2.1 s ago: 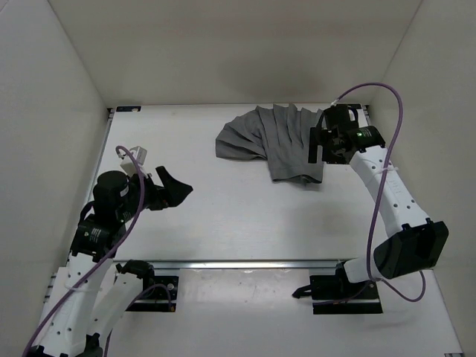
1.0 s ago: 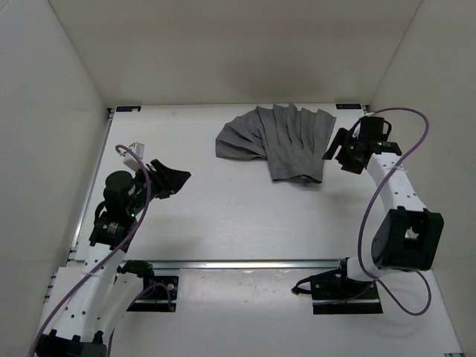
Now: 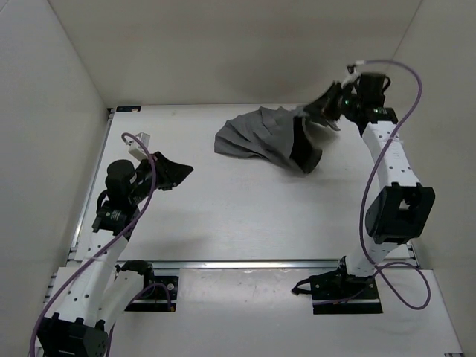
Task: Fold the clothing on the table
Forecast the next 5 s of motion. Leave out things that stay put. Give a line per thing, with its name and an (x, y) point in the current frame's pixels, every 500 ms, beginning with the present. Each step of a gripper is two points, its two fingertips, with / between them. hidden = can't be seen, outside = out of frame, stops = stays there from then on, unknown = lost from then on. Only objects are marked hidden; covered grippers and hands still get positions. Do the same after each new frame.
grey pleated skirt: (277, 135) (263, 142) (257, 158) (284, 181) (273, 182) (257, 178) stops
robot's left gripper: (191, 164)/(194, 163) (182, 158)/(186, 157) (191, 164)/(201, 160) (206, 168)/(208, 154) (226, 220)/(226, 200) (213, 216)/(210, 198) (210, 221)/(206, 199) (227, 209)/(224, 188) (227, 211)/(226, 195) (224, 224)/(223, 202) (233, 215)/(233, 208)
robot's right gripper: (303, 110)/(303, 110) (262, 73)/(262, 73) (281, 116)/(281, 116) (284, 143)/(284, 143) (267, 139)/(267, 139) (258, 139)/(258, 139) (256, 140)/(256, 140) (256, 143)/(256, 143) (257, 142)/(257, 142) (255, 140)/(255, 140) (252, 142)/(252, 142)

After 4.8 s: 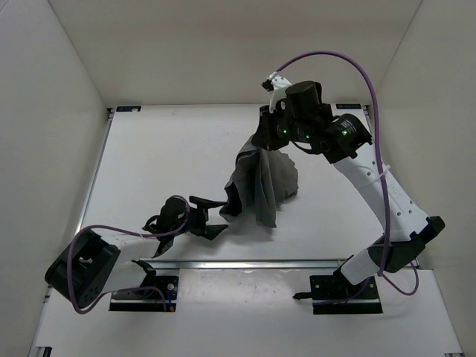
grey pleated skirt: (261, 178) (260, 177) (264, 162) (263, 116) (258, 92) (245, 169) (237, 198) (235, 198) (233, 199) (232, 189) (230, 176)
robot's left gripper: (227, 225)/(226, 203) (225, 205)/(225, 205) (201, 127)/(201, 127) (204, 68)/(204, 68) (210, 134)/(210, 134) (196, 181)/(196, 181) (187, 213)/(188, 209) (177, 208)/(179, 200) (170, 218)/(176, 210) (182, 215)/(182, 215) (182, 202)/(191, 196)
robot's right gripper: (253, 142)/(253, 142) (256, 140)/(256, 140) (301, 139)/(301, 139) (307, 80)/(307, 80) (311, 86)/(311, 86) (305, 150)/(305, 150) (280, 216)/(282, 216) (269, 240)/(279, 243) (254, 241)/(262, 244) (265, 216)/(265, 216) (271, 202)/(282, 203)

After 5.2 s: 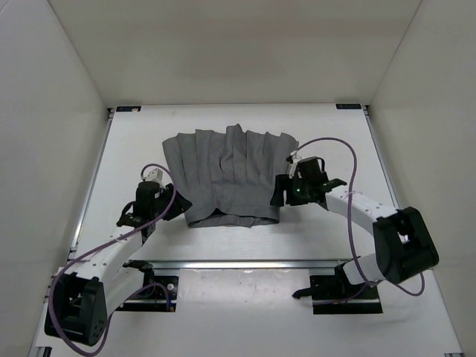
grey pleated skirt: (230, 176) (230, 176) (230, 175) (230, 175) (230, 176) (232, 182) (235, 186) (235, 178) (231, 141) (239, 129) (241, 125)
robot's left gripper: (182, 207)/(191, 202) (181, 216)/(193, 213) (183, 224)/(193, 219) (187, 222)/(194, 219) (188, 221)/(188, 221) (185, 216)/(185, 216) (183, 221)/(183, 221) (188, 183)/(188, 183) (185, 91)/(185, 91) (185, 77)/(185, 77) (185, 73)/(185, 73)
robot's right gripper: (271, 204)/(284, 202) (275, 221)/(286, 213) (283, 213)/(293, 212) (276, 213)/(282, 215) (275, 218)/(275, 218) (281, 216)/(281, 216) (283, 230)/(283, 230) (287, 181)/(287, 181) (292, 109)/(292, 109) (296, 88)/(296, 88) (301, 77)/(301, 77)

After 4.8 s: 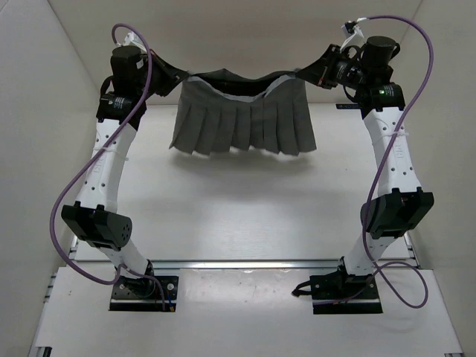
grey pleated skirt: (245, 115) (235, 143) (238, 192) (237, 200) (237, 186) (234, 172) (235, 164) (239, 189) (242, 191) (237, 185) (232, 181)
robot's left gripper: (188, 70)/(188, 70) (188, 149)/(188, 149) (190, 220)/(190, 220) (192, 219)/(192, 219) (193, 195)/(193, 195) (191, 176)/(191, 176) (192, 172)/(192, 172) (193, 200)/(193, 200) (187, 183)/(187, 183) (182, 170)/(182, 170) (183, 160)/(186, 145)
robot's right gripper: (298, 75)/(298, 75) (293, 142)/(293, 142) (289, 225)/(289, 225) (289, 229)/(289, 229) (287, 185)/(287, 185) (283, 159)/(283, 159) (292, 163)/(292, 163) (294, 199)/(294, 199) (291, 160)/(291, 160) (286, 137)/(286, 137) (278, 145)/(278, 145)

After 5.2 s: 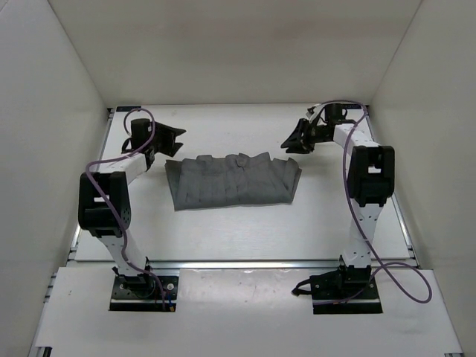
grey pleated skirt: (232, 181) (232, 181) (232, 181) (232, 181) (232, 181) (235, 181) (246, 178) (242, 178) (230, 181) (221, 183) (219, 182)
robot's left gripper: (182, 145)/(185, 131) (199, 169)/(202, 164) (192, 190)/(198, 184) (188, 200)/(196, 192) (189, 202)/(197, 195) (190, 203)/(198, 195) (194, 194)/(202, 187) (194, 198)/(202, 190) (195, 199)/(202, 192) (193, 204)/(200, 197) (178, 193)/(187, 184)
robot's right gripper: (281, 148)/(285, 151) (289, 163)/(299, 169) (287, 189)/(302, 197) (282, 184)/(297, 192) (277, 189)/(291, 197) (282, 196)/(282, 196) (304, 178)/(304, 178) (295, 166)/(295, 166) (253, 162)/(253, 162) (219, 166)/(219, 166) (239, 159)/(239, 159)

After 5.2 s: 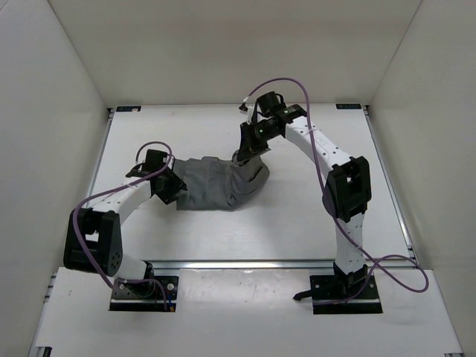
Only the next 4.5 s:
grey pleated skirt: (219, 182) (222, 181) (242, 179) (233, 180) (229, 183) (227, 184) (228, 185) (230, 180) stops
robot's left gripper: (176, 198)/(185, 188) (184, 203)/(184, 203) (208, 203)/(208, 203) (207, 203)/(207, 203) (204, 204)/(204, 204) (203, 205)/(203, 204) (198, 205)/(201, 202) (183, 185)/(186, 181) (194, 184)/(197, 181) (211, 179)/(215, 175)
robot's right gripper: (239, 160)/(239, 160) (258, 163)/(258, 163) (271, 159)/(271, 159) (218, 180)/(218, 180) (208, 196)/(208, 196) (206, 199)/(206, 199) (209, 203)/(209, 202) (197, 184)/(211, 179) (215, 153)/(232, 148) (250, 164)/(268, 162)

